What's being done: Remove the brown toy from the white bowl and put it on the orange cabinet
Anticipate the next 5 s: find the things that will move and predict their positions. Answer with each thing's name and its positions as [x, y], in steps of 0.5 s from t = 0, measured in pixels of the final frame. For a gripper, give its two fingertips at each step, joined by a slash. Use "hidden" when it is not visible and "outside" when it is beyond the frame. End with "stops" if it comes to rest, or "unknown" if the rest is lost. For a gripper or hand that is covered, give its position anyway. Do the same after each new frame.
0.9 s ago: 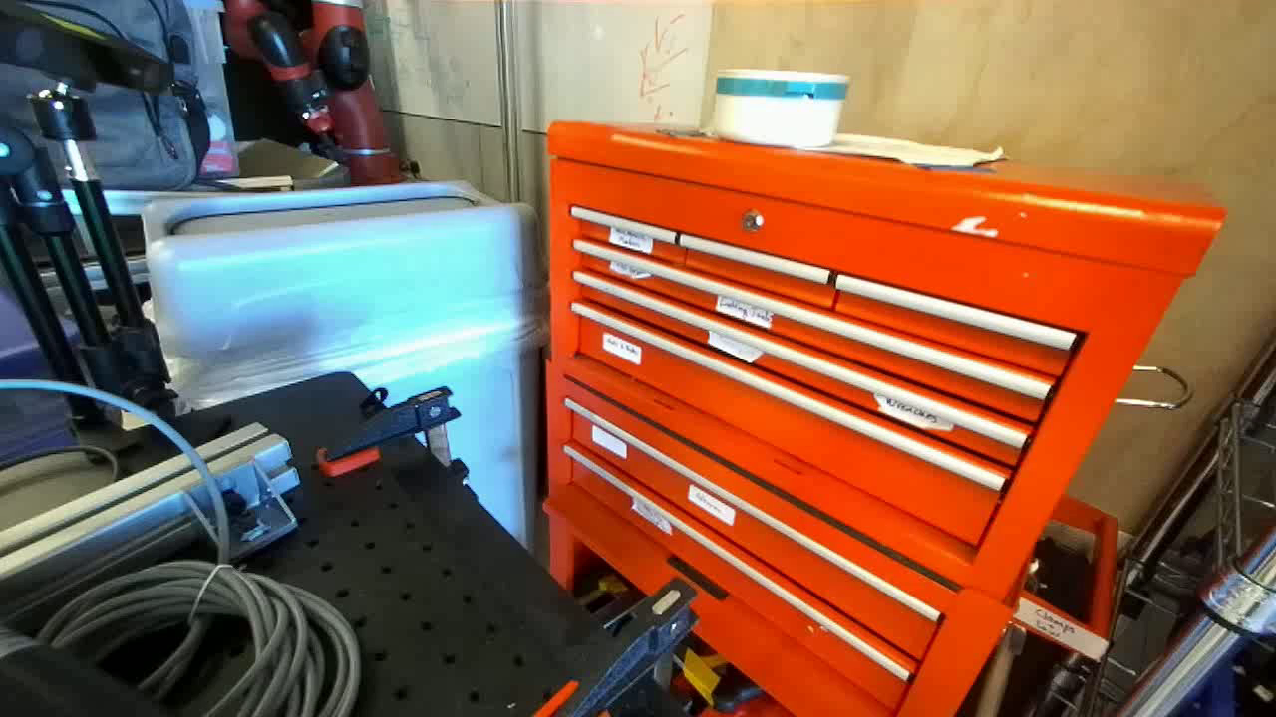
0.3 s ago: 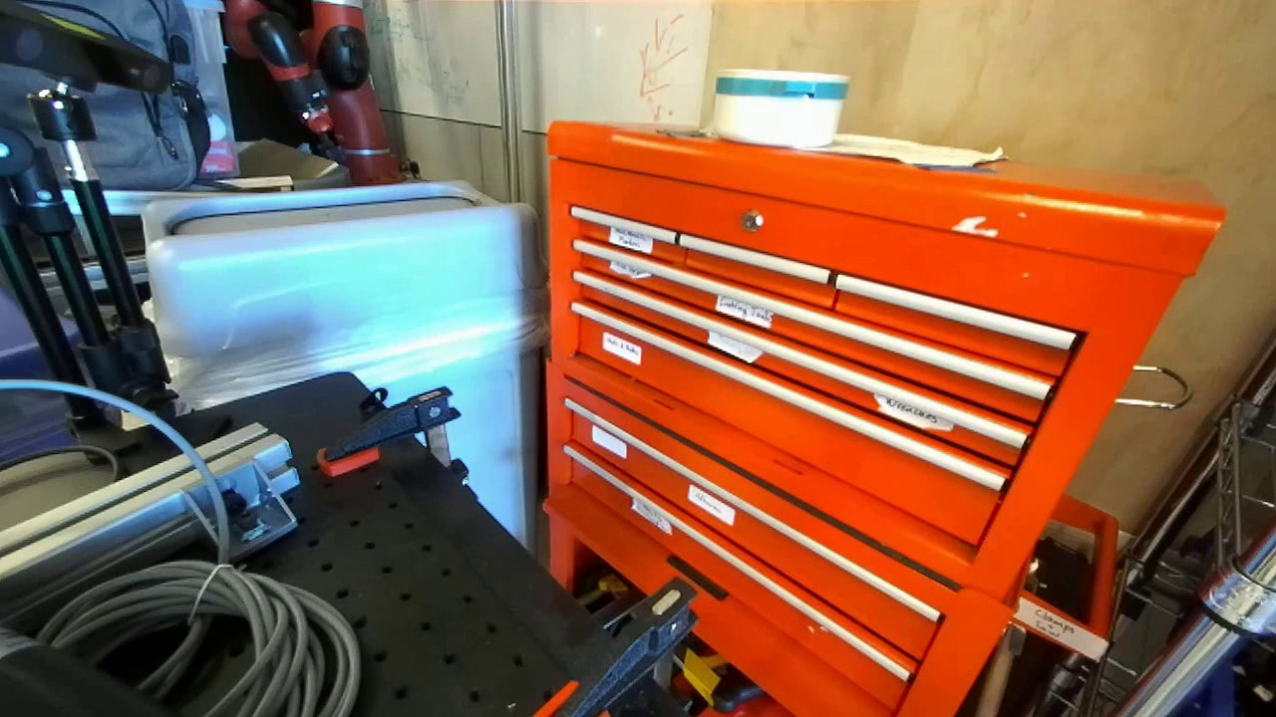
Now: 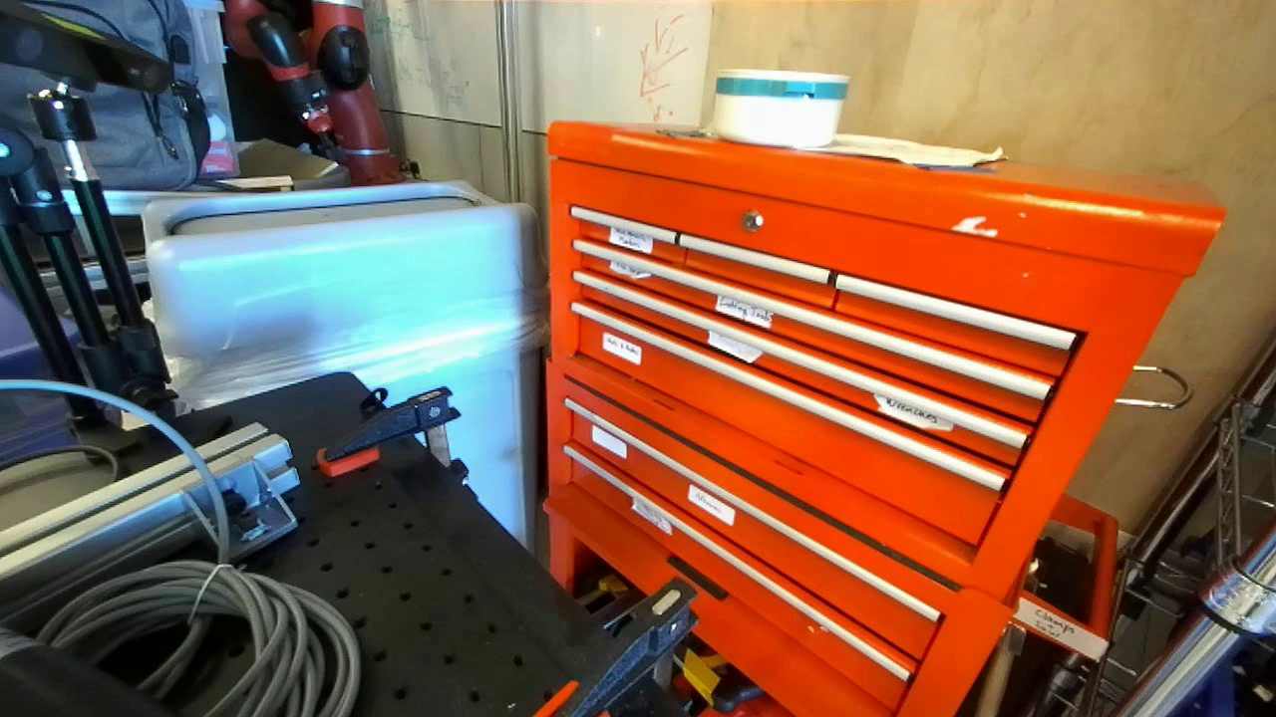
gripper: outside outside outside [849, 42]/[765, 39] [848, 47]/[768, 42] [843, 44]/[765, 39] [824, 55]/[747, 49] [818, 73]/[742, 66] [806, 97]/[735, 87] [781, 133]/[745, 128] [775, 140]/[764, 140]

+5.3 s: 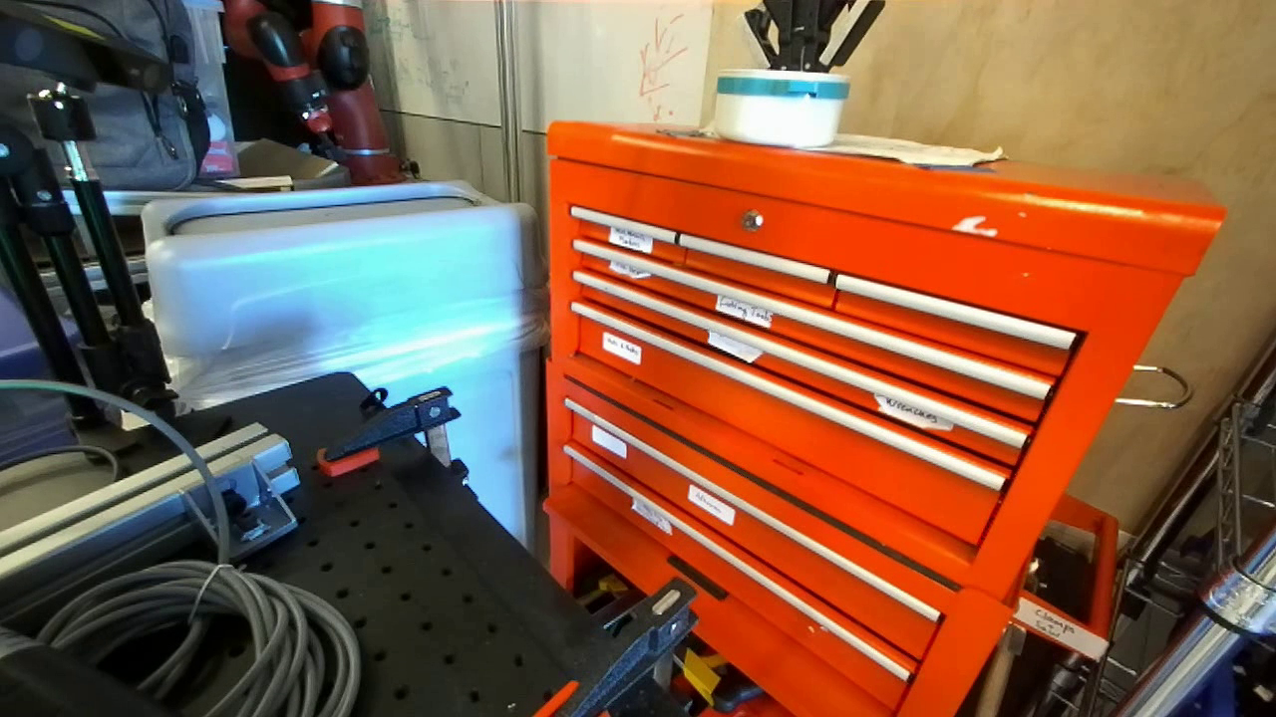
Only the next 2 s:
brown toy: hidden hidden [1011, 4] [1042, 134] [1025, 139]
gripper: [803, 122]/[792, 123] [858, 40]/[846, 41] [1031, 25]/[1014, 27] [1057, 163]/[1040, 164] [1054, 173]/[1011, 174]

